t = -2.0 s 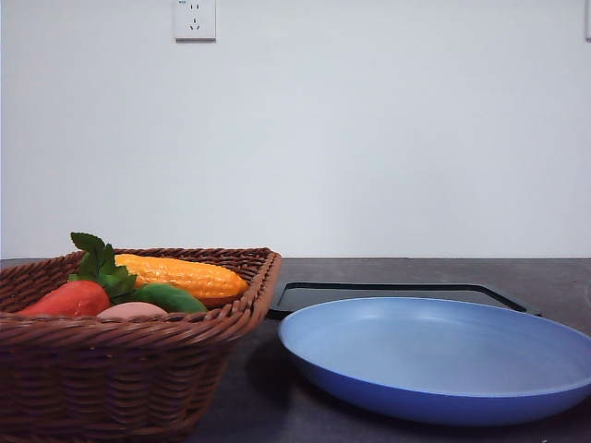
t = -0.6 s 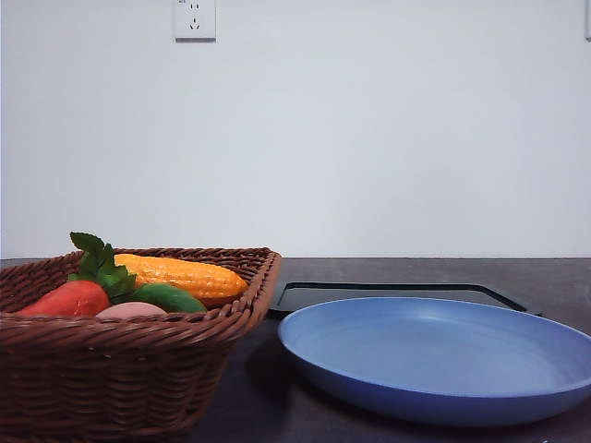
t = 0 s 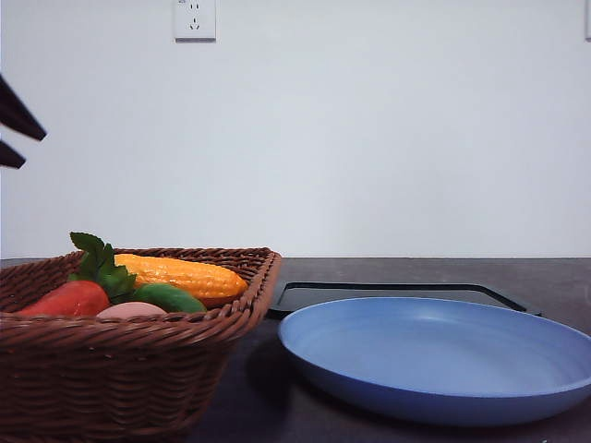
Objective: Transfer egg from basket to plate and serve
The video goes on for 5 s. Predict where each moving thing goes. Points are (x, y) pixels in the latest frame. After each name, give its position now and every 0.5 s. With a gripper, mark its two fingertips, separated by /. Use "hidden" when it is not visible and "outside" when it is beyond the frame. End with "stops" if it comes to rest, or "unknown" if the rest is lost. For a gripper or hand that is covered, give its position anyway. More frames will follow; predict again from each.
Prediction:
blue plate: (440, 360) (440, 360) (443, 355) (449, 339) (463, 288) (488, 233) (496, 215) (496, 215) (496, 215) (483, 205) (455, 193)
brown egg: (132, 326) (132, 326) (132, 326) (132, 326) (132, 326) (132, 326) (132, 326) (131, 326) (127, 327) (158, 265) (261, 135)
robot's left gripper: (22, 156)/(40, 130) (22, 157)/(47, 117) (22, 158)/(47, 117) (34, 146)/(57, 98) (85, 133)/(121, 70) (130, 239)/(185, 214) (126, 329)/(181, 326) (138, 346)/(185, 344) (145, 351)/(167, 349) (137, 325)/(157, 324) (286, 74)/(305, 63)
robot's right gripper: outside (554, 280)/(587, 297) (534, 353)/(552, 362) (537, 346)/(537, 346) (560, 236)/(560, 236) outside outside outside outside outside (569, 179)/(569, 179)

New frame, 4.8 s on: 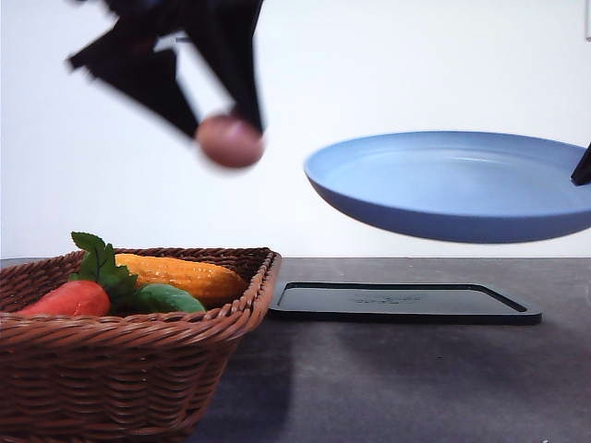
blue plate: (460, 186) (446, 207) (441, 218) (441, 218) (432, 248) (411, 226) (393, 268) (394, 287) stops
brown egg: (230, 141) (323, 123) (377, 161) (401, 185) (454, 233) (412, 219) (389, 260) (390, 278) (390, 280) (388, 281) (384, 281)
robot's left gripper: (225, 162)/(243, 155) (339, 61)/(360, 48) (399, 168)/(424, 160) (396, 177)/(461, 156) (353, 75)/(408, 48) outside outside outside outside outside outside
robot's right gripper: (571, 173)/(571, 173) (559, 200)/(559, 200) (539, 205)/(539, 205) (540, 207)/(540, 207) (539, 235)/(539, 235) (491, 218)/(491, 218) (460, 263)/(460, 263) (465, 292)/(465, 292) (459, 284)/(478, 297) (482, 215)/(490, 220) (467, 75)/(467, 75)

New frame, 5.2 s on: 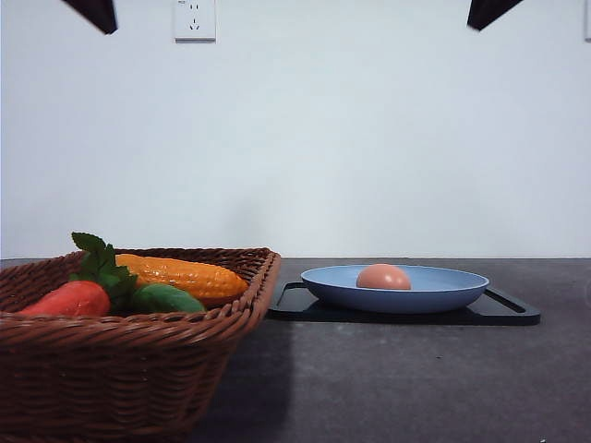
robot's left gripper: (113, 22)/(113, 22) (91, 37)/(91, 37) (65, 96)/(65, 96) (54, 93)/(54, 93) outside outside outside stops
robot's right gripper: (464, 20)/(464, 20) (477, 52)/(477, 52) (481, 103)/(481, 103) (481, 103)/(481, 103) (481, 103)/(481, 103) (481, 103)/(481, 103) (481, 103)/(481, 103) (481, 103)/(481, 103) (481, 103)/(481, 103) (583, 36)/(583, 36) outside

